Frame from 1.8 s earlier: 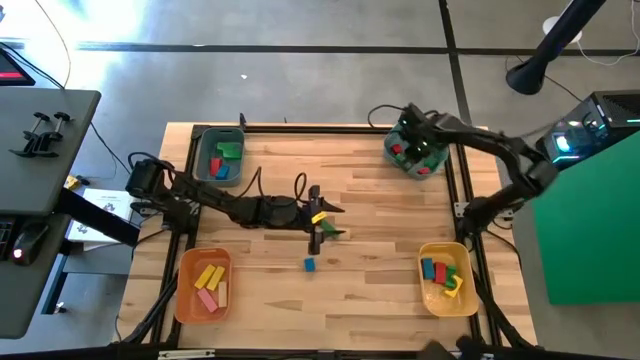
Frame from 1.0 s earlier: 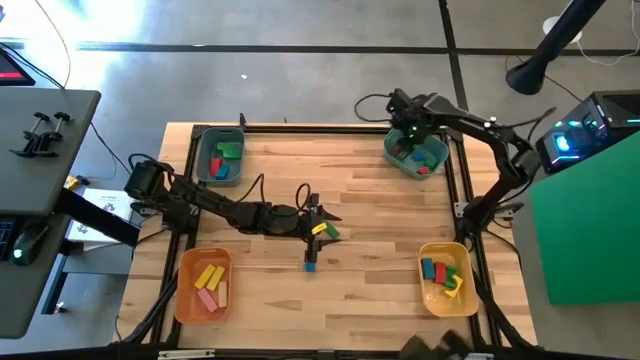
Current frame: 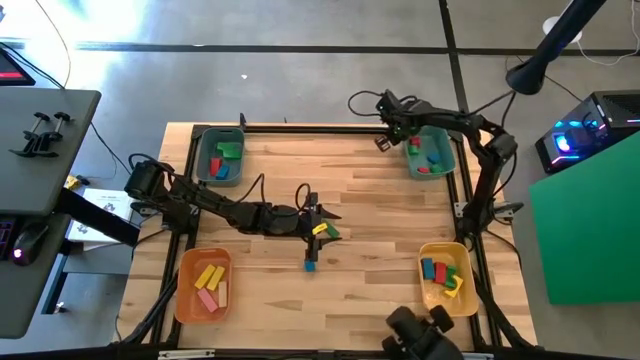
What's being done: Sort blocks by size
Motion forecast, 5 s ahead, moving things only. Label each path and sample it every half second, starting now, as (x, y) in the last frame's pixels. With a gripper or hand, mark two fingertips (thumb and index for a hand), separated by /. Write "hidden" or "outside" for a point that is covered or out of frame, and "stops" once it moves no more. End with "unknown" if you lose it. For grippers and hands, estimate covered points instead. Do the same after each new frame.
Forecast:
green rectangular block: (329, 229) (329, 229) (329, 229) (329, 229) (330, 228) (330, 230) (315, 243) (243, 277) (212, 281) (212, 274) hidden
robot's left gripper: (342, 219)/(342, 237) (339, 217)/(340, 235) (318, 218)/(320, 236) (329, 227)/(324, 241) (334, 220)/(330, 231) (331, 223)/(328, 231) (327, 234)/(327, 238) (241, 272)/(243, 276) (200, 290)/(203, 292) (206, 272)/(212, 276) (199, 278)/(211, 288)
robot's right gripper: (394, 140)/(397, 137) (382, 137)/(385, 134) (348, 207)/(349, 202) (365, 219)/(368, 215) (365, 216)/(367, 212) (365, 217)/(367, 212) (365, 217)/(367, 213) (364, 218)/(367, 213) (364, 217)/(367, 213) (356, 235)/(357, 230) (323, 262)/(319, 246)

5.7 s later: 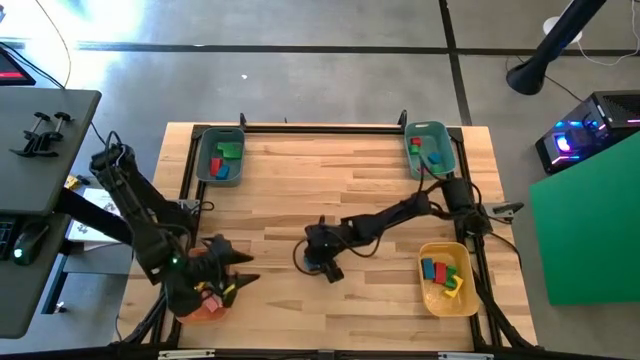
small blue cube: (309, 264) hidden hidden hidden hidden (422, 161) stops
robot's left gripper: (253, 259)/(258, 275) (264, 212)/(275, 229) (312, 189)/(321, 205) (337, 189)/(343, 205) (324, 178)/(332, 193) (293, 173)/(298, 186) (274, 170)/(278, 182) (257, 174)/(259, 187) (254, 186)/(254, 200) (246, 181)/(248, 195) (246, 182)/(248, 194)
robot's right gripper: (311, 270)/(305, 258) (338, 236)/(337, 225) (404, 156)/(412, 150) (419, 154)/(429, 149) (408, 158)/(419, 150) (394, 211)/(392, 198) (412, 226)/(405, 209) (410, 224)/(404, 208) (407, 222)/(403, 207) (408, 213)/(406, 196) (403, 214)/(402, 198)

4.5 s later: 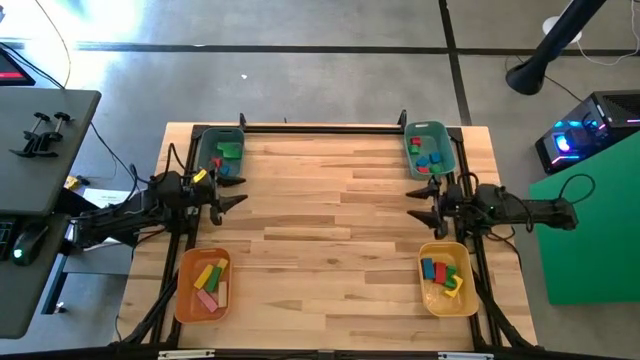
robot's left gripper: (246, 181)/(248, 195) (246, 182)/(248, 194) (247, 182)/(249, 196) (253, 191)/(253, 207) (253, 192)/(253, 207) (254, 192)/(253, 207) (253, 196)/(253, 203) stops
robot's right gripper: (408, 213)/(406, 196) (403, 214)/(402, 198) (402, 214)/(402, 198) (402, 214)/(402, 198) (402, 214)/(402, 198) (402, 214)/(402, 198) (402, 214)/(402, 198) (402, 214)/(402, 198) (402, 214)/(402, 198) (402, 215)/(402, 198) (402, 212)/(402, 211)

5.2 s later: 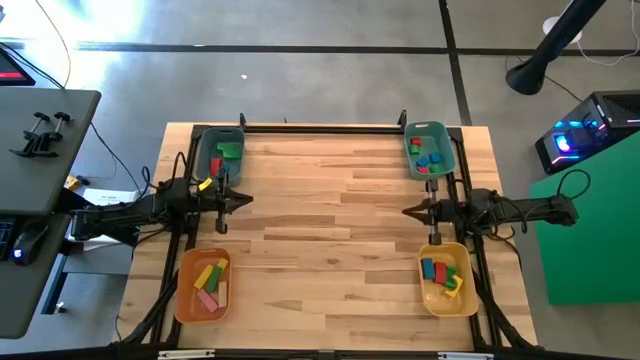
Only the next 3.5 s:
human hand: outside outside outside outside outside (11, 250)/(27, 248) (13, 233)/(30, 226) (8, 240)/(27, 227)

